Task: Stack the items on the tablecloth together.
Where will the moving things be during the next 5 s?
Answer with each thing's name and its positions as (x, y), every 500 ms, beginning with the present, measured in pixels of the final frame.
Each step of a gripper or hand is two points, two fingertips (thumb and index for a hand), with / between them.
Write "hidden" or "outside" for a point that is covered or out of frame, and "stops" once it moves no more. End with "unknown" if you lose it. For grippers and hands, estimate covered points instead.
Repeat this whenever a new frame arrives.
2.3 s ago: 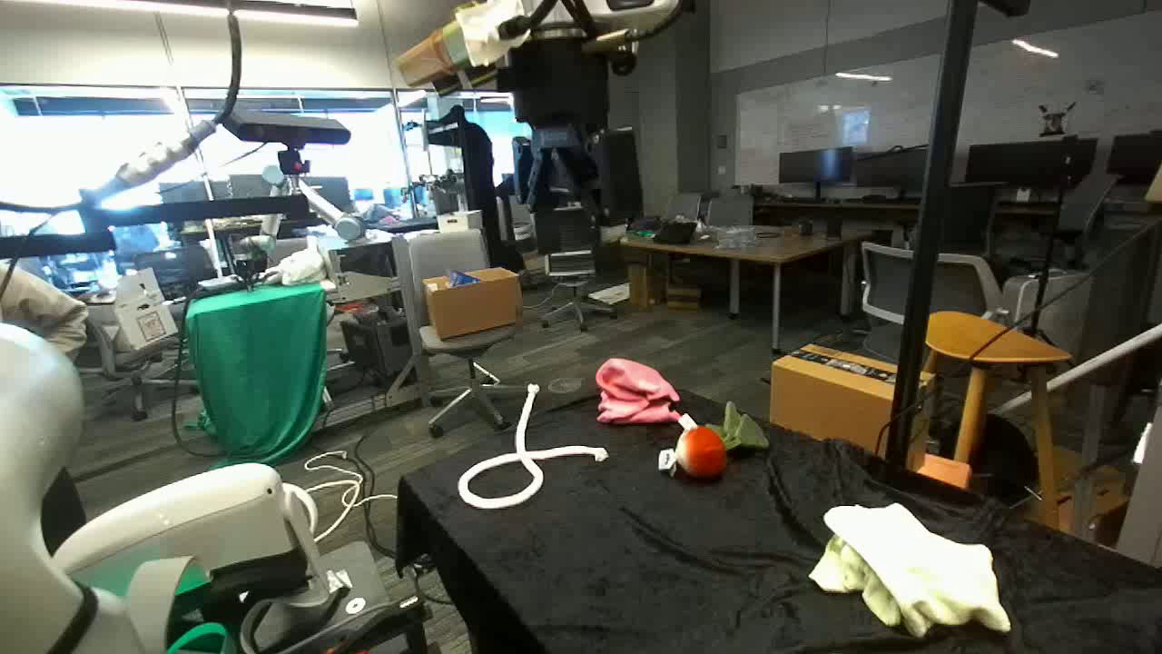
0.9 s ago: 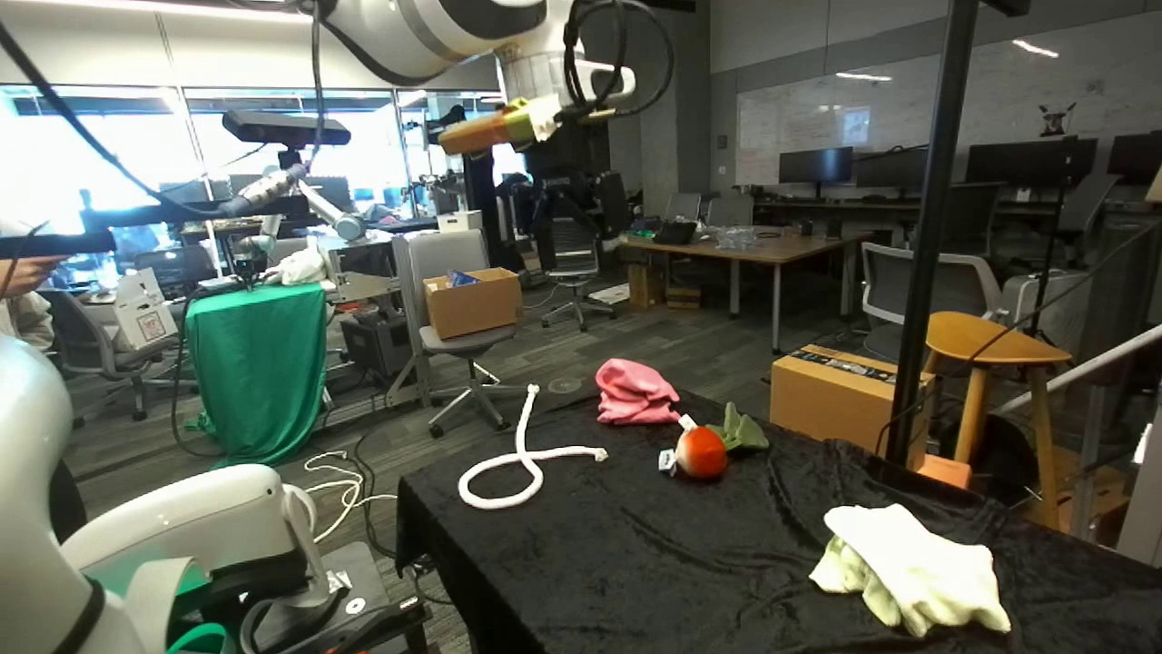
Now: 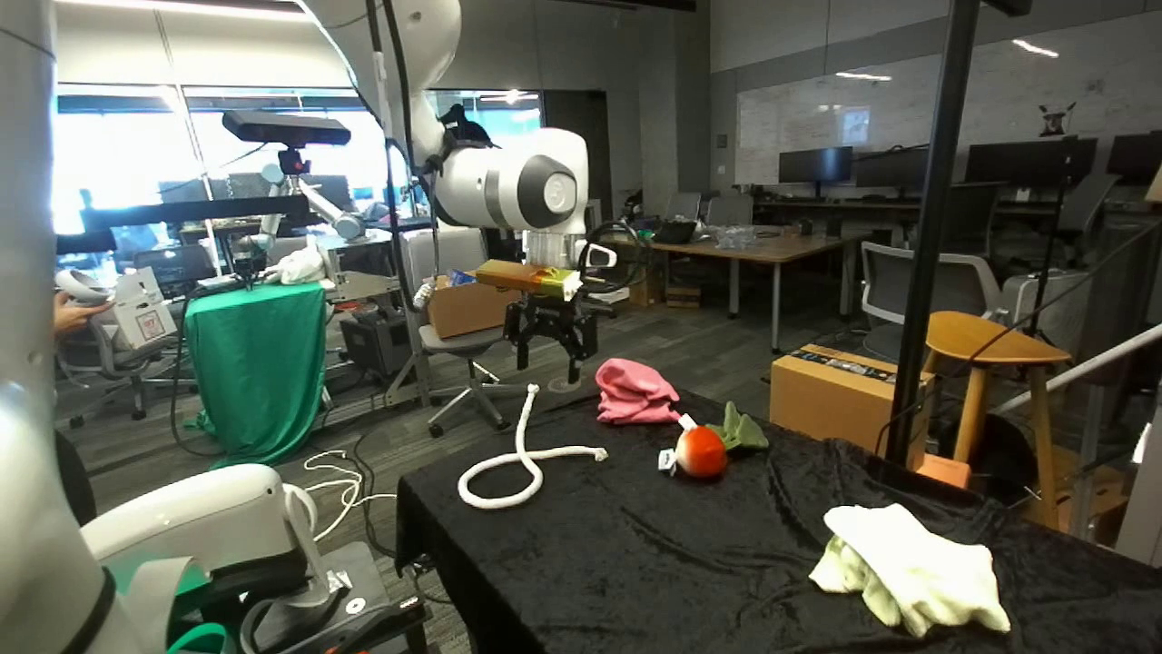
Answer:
white rope: (519, 460) (519, 460) (519, 460) (522, 460) (524, 460) (525, 460) (525, 460) (525, 460) (526, 460) (539, 459) (571, 450)
human hand: (80, 302)/(105, 305) (94, 312)/(115, 312) (109, 323)/(125, 318) (109, 327)/(122, 322) (109, 329)/(120, 325) outside (115, 335)/(137, 331) (117, 343)/(139, 340) (114, 341)/(131, 340) (113, 340)/(127, 340) outside
gripper: (574, 380)/(526, 369) (526, 385)/(482, 372) (513, 396)/(473, 383) (517, 412)/(478, 402) (537, 405)/(498, 400) (551, 399)/(512, 398) (561, 404)/(522, 404) (570, 413)/(532, 413) (569, 422)/(537, 423) (559, 428)/(549, 428) (579, 415)/(575, 415)

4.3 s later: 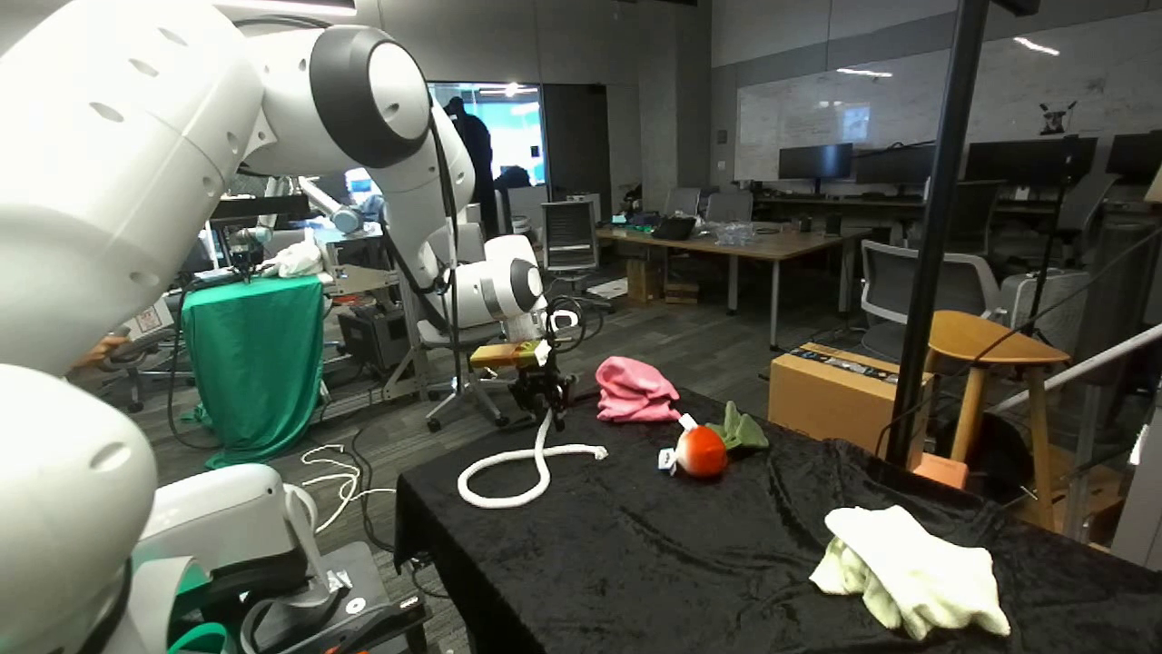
white rope: (528, 461) (560, 453) (592, 445) (650, 434) (731, 419) (808, 401) (856, 380) (892, 361) (930, 348) (969, 335) (963, 404)
gripper: (562, 427)/(545, 427) (563, 425)/(559, 425) (629, 376)/(625, 377) (710, 319)/(707, 319) (800, 291)/(797, 292) (879, 273)/(877, 273) (945, 244)/(945, 242) (994, 208)/(996, 205) (1041, 164)/(1044, 161) (1062, 111)/(1066, 108) (1002, 158)/(1005, 155)

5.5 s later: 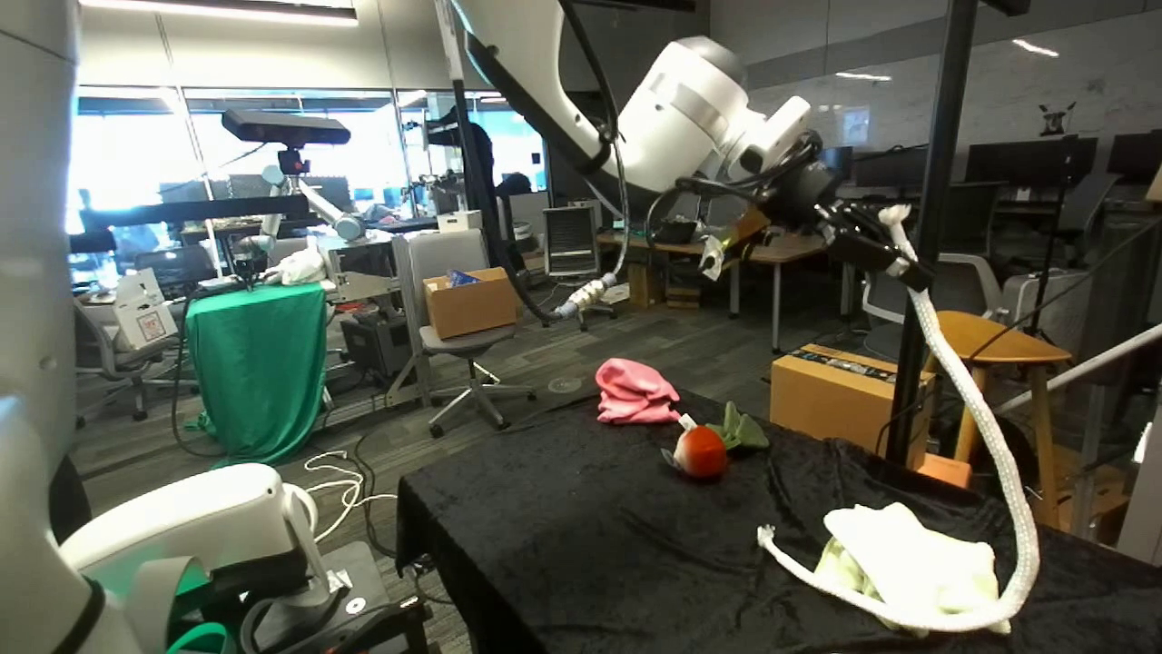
white rope: (946, 487) (908, 527) (892, 543) (880, 561) (874, 575) (870, 579) stops
gripper: (934, 279)/(936, 276) (885, 366)/(885, 363) (847, 418)/(846, 415) (812, 500)/(809, 497) (791, 559)/(786, 548) (808, 565)/(791, 530) (873, 526)/(846, 484) (851, 582)/(831, 532) outside/(797, 621) outside outside

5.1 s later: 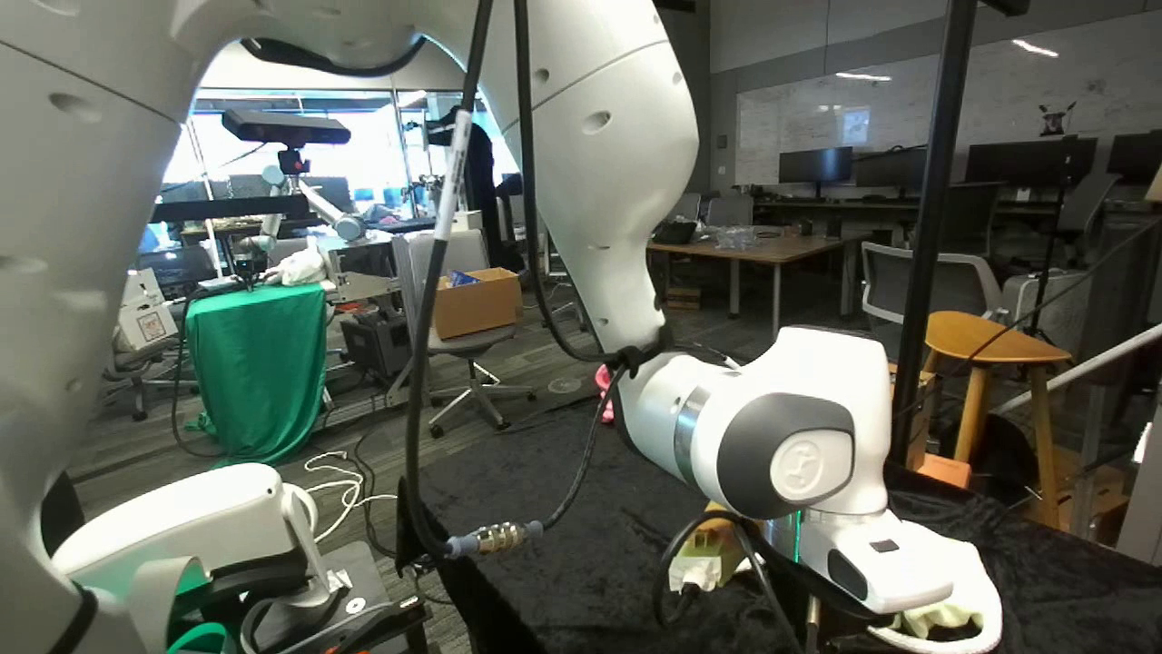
yellow cloth: hidden hidden hidden (941, 639) (939, 592) (927, 539) (896, 531) (896, 549) (896, 554) (878, 549) (868, 545)
gripper: outside outside outside outside (954, 564)/(951, 553) (886, 445)/(883, 438) (818, 445)/(816, 438) (825, 504)/(817, 483) (837, 492)/(817, 449) (810, 423)/(781, 389) (741, 411)/(712, 385)

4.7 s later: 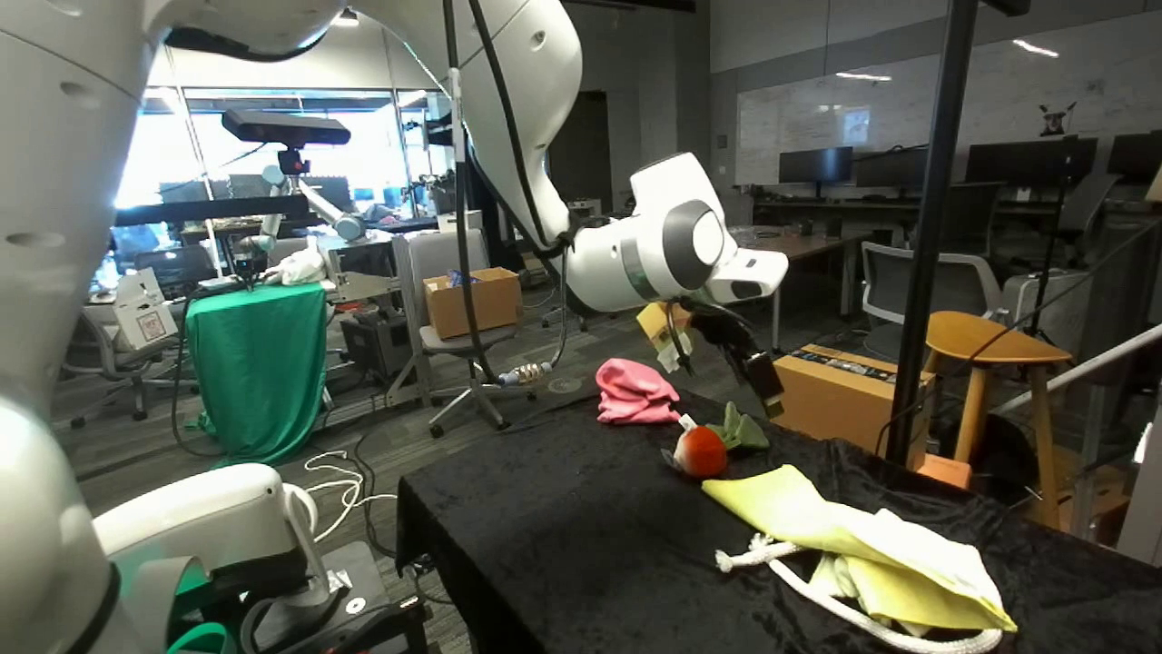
red plush radish with green leaves: (710, 447) (710, 447) (710, 447) (710, 447) (710, 447) (711, 447) (715, 448) (721, 448) (749, 451) (778, 479) (785, 508)
human hand: outside outside (82, 398)/(109, 400) (86, 410)/(118, 410) (86, 426)/(116, 426) (82, 436)/(109, 436) outside outside outside outside outside
gripper: (777, 412)/(748, 383) (723, 417)/(693, 392) (709, 437)/(677, 415) (721, 438)/(688, 418) (732, 441)/(698, 420) (728, 457)/(695, 434) (729, 466)/(707, 450) (726, 460)/(719, 454) (749, 451)/(743, 447) (791, 486)/(786, 480) (792, 529)/(786, 521)

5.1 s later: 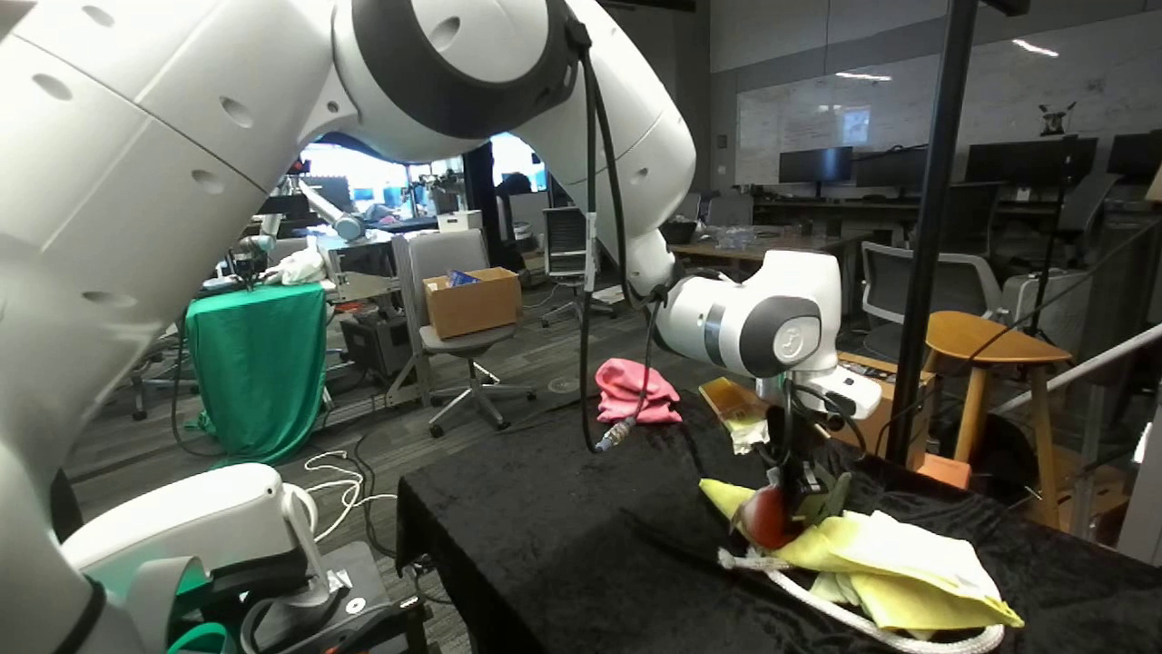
human hand: outside outside outside outside (111, 332)/(138, 334) (131, 334)/(162, 337) (151, 335)/(188, 338) (158, 336)/(192, 337) (159, 345)/(182, 343) (165, 346)/(189, 340) (156, 365)/(172, 362)
gripper: (793, 531)/(786, 522) (799, 546)/(776, 512) (810, 524)/(782, 483) (799, 454)/(768, 424) (732, 395)/(696, 381) (671, 372)/(631, 366) (654, 364)/(613, 361) (639, 364)/(600, 359) (619, 366)/(580, 362) (614, 362)/(575, 359) (631, 374)/(593, 372)

